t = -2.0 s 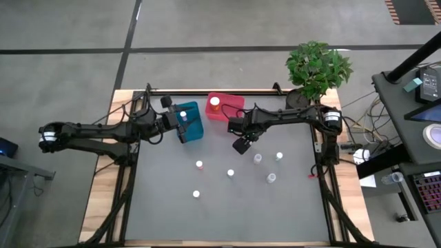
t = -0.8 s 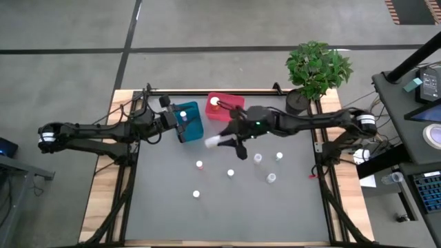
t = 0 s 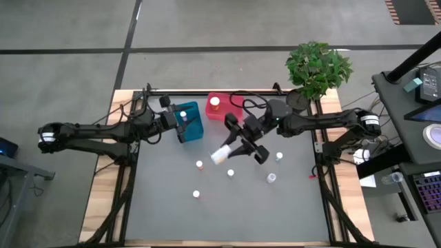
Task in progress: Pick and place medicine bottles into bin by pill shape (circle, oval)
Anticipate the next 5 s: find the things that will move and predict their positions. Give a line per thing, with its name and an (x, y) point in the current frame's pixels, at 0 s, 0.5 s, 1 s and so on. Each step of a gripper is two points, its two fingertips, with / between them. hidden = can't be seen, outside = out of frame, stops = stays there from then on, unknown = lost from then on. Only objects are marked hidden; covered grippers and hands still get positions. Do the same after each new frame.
white medicine bottle: (221, 154) (230, 152) (237, 132) (235, 120) (209, 91) (215, 83) (219, 79) hidden hidden hidden hidden
robot's right gripper: (229, 156)/(224, 150) (240, 153)/(234, 145) (251, 131)/(245, 121) (244, 125)/(239, 115) (215, 90)/(217, 83) (212, 83)/(216, 78) (224, 90)/(227, 85) (226, 104)/(228, 99) (226, 105)/(228, 101) (230, 107)/(232, 102) (234, 108)/(235, 104)

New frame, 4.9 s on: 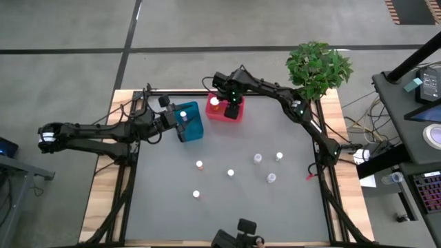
robot's left gripper: (192, 105)/(196, 114) (193, 106)/(196, 114) (193, 106)/(196, 114) (193, 106)/(196, 114) (193, 106)/(197, 114) (194, 109)/(198, 118) (199, 122)/(202, 130) (201, 149)/(202, 157) (200, 161)/(200, 169) stops
robot's right gripper: (234, 108)/(235, 104) (234, 109)/(235, 105) (233, 111)/(235, 105) (231, 110)/(234, 102) (221, 132)/(222, 124) (222, 147)/(222, 139) (232, 148)/(233, 139) (244, 143)/(245, 134) (242, 145)/(243, 137) stops

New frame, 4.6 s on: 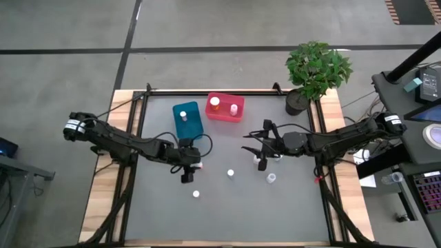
small orange-tinted bottle: (199, 165) (199, 165) (199, 165) (199, 165) (200, 164) (194, 133) (192, 121) hidden hidden hidden hidden
robot's left gripper: (201, 159)/(201, 167) (200, 159)/(200, 168) (201, 159)/(201, 169) (201, 161)/(201, 168) (202, 162)/(202, 166) (195, 130)/(197, 134) (190, 117)/(192, 119) stops

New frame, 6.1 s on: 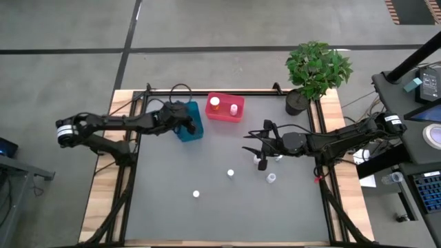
robot's left gripper: (189, 111)/(194, 115) (206, 130)/(208, 136) (207, 143)/(208, 151) (204, 139)/(204, 147) (205, 140)/(205, 147) (204, 132)/(206, 139) (203, 129)/(205, 136) (203, 129)/(205, 136) (203, 129)/(205, 136) (199, 124)/(200, 131) (196, 125)/(198, 132)
robot's right gripper: (241, 146)/(242, 138) (241, 146)/(242, 137) (240, 144)/(241, 136) (244, 148)/(244, 140) (250, 152)/(251, 144) (259, 161)/(259, 152) (257, 164)/(258, 155) (255, 164)/(255, 155) (254, 163)/(255, 157) (251, 157)/(251, 151) (232, 130)/(233, 124)

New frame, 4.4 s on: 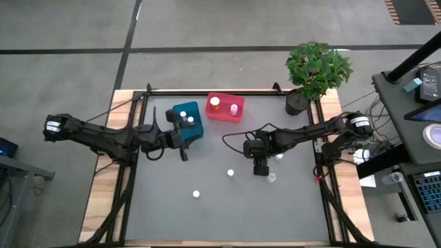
robot's left gripper: (200, 125)/(202, 132) (196, 125)/(198, 132) (195, 124)/(197, 131) (195, 124)/(197, 131) (195, 124)/(197, 131) (195, 124)/(197, 131) (195, 124)/(197, 131) (195, 124)/(197, 131) (196, 125)/(198, 132) (205, 141)/(206, 148) (218, 159)/(219, 166)
robot's right gripper: (253, 160)/(253, 154) (235, 136)/(236, 130) (222, 111)/(222, 106) (223, 103)/(224, 98) (222, 103)/(223, 98) (223, 103)/(224, 98) (222, 104)/(223, 97) (224, 103)/(225, 95) (224, 133)/(224, 124) (223, 143)/(221, 132) (239, 143)/(238, 132)

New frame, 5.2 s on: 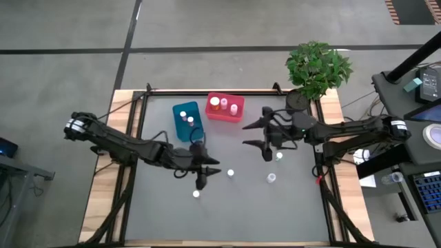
small white-capped bottle: (196, 195) (196, 195) hidden hidden hidden hidden hidden hidden hidden (194, 130) hidden
robot's left gripper: (220, 163)/(221, 170) (198, 187)/(200, 193) (193, 191)/(194, 199) (197, 188)/(199, 199) (197, 188)/(198, 199) (197, 188)/(199, 199) (197, 190)/(199, 199) (197, 194)/(198, 198) (199, 187)/(199, 192) (195, 139)/(196, 143) (183, 117)/(184, 121)
robot's right gripper: (243, 140)/(243, 128) (251, 136)/(252, 124) (250, 131)/(252, 119) (250, 131)/(252, 119) (250, 131)/(252, 119) (250, 131)/(252, 119) (250, 131)/(252, 119) (250, 130)/(252, 118) (250, 130)/(251, 118) (249, 129)/(251, 117) (246, 128)/(248, 116)

